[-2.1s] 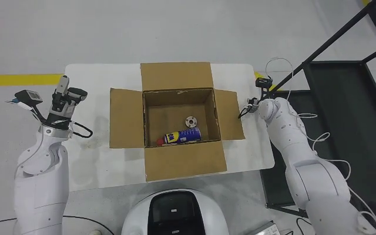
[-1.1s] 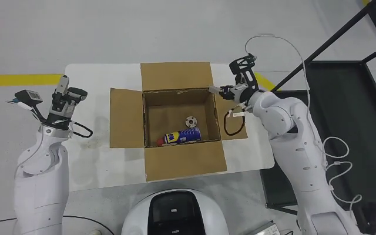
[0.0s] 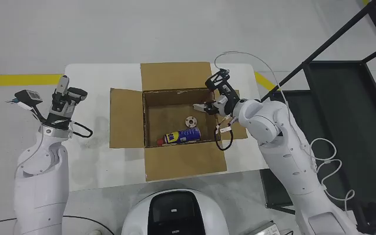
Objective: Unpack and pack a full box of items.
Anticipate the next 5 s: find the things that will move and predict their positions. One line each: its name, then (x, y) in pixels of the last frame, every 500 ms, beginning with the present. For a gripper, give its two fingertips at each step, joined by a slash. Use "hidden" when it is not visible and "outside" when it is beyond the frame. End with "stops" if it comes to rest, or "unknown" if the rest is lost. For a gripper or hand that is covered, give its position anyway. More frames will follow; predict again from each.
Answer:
robot's right gripper: (193, 108)/(219, 88) (173, 126)/(194, 100) (173, 126)/(194, 100) (173, 126)/(194, 100) (173, 127)/(194, 102) (174, 128)/(197, 112) (174, 127)/(198, 113) (177, 126)/(201, 115) (177, 128)/(199, 118) (179, 125)/(198, 117) (184, 123)/(193, 119)

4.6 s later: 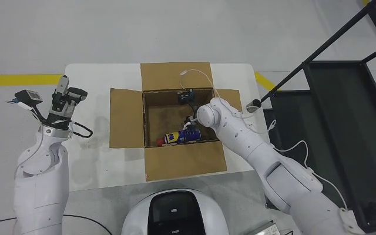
round metal flange with holes: (191, 122) (190, 122) (189, 121) (189, 121) (190, 122) (190, 122) (193, 122) (200, 121) (240, 122) (250, 128) (250, 129)
robot's right gripper: (179, 124)/(197, 117) (183, 122)/(193, 118) (180, 122)/(189, 116) (184, 126)/(192, 119) (184, 126)/(193, 119) (184, 126)/(193, 119) (184, 126)/(193, 119) (195, 124)/(204, 116) (237, 120)/(247, 118) (243, 129)/(252, 130) (244, 126)/(253, 129)

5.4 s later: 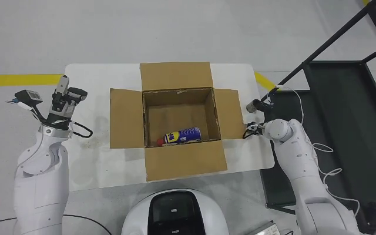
robot's right gripper: (243, 125)/(252, 128) (243, 119)/(263, 127) (246, 105)/(272, 109) (204, 125)/(223, 100) (202, 126)/(220, 100) (186, 131)/(193, 99) (182, 139)/(186, 109) (180, 140)/(183, 109) (181, 146)/(183, 117) (181, 146)/(184, 118) (181, 144)/(184, 120)

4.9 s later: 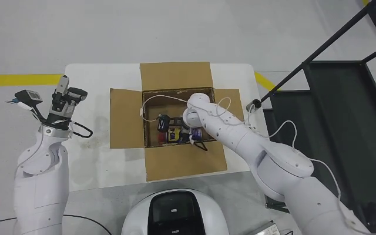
blue WD-40 spray can with red cap: (181, 136) (181, 125) (180, 116) (182, 113) (197, 109) (229, 112) (229, 112) (257, 120) (264, 127) (268, 129) (268, 137)
robot's right gripper: (180, 146)/(184, 119) (180, 135)/(182, 122) (178, 126)/(180, 112) (179, 125)/(181, 109) (192, 125)/(195, 106) (218, 126)/(224, 108) (218, 126)/(224, 108) (243, 127)/(253, 113) (253, 132)/(264, 120) (254, 130)/(265, 119) (258, 139)/(267, 132)

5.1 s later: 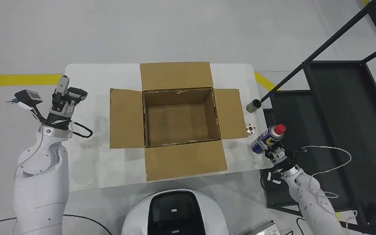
blue WD-40 spray can with red cap: (267, 139) (264, 139) (261, 139) (260, 140) (260, 140) (261, 140) (267, 139) (272, 131) (253, 119) (246, 119) (211, 118)
robot's right gripper: (257, 140)/(267, 133) (255, 137)/(265, 131) (251, 137)/(263, 131) (249, 151)/(270, 138) (251, 149)/(270, 136) (247, 142)/(263, 133) (258, 142)/(267, 136) (262, 133)/(272, 123) (239, 124)/(251, 112) (238, 124)/(251, 112) (202, 126)/(211, 110)

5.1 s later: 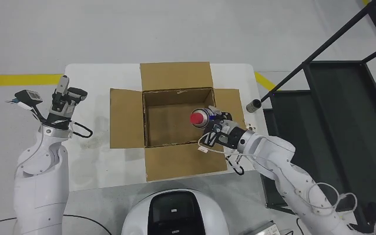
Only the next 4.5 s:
blue WD-40 spray can with red cap: (204, 117) (204, 118) (192, 121) (183, 129) (183, 136) stops
robot's right gripper: (200, 127)/(207, 111) (198, 128)/(205, 112) (195, 131)/(197, 115) (187, 134)/(188, 118) (179, 144)/(180, 110) (199, 136)/(212, 101) (228, 137)/(247, 107) (238, 131)/(260, 107) (244, 137)/(265, 120) (241, 140)/(261, 125)

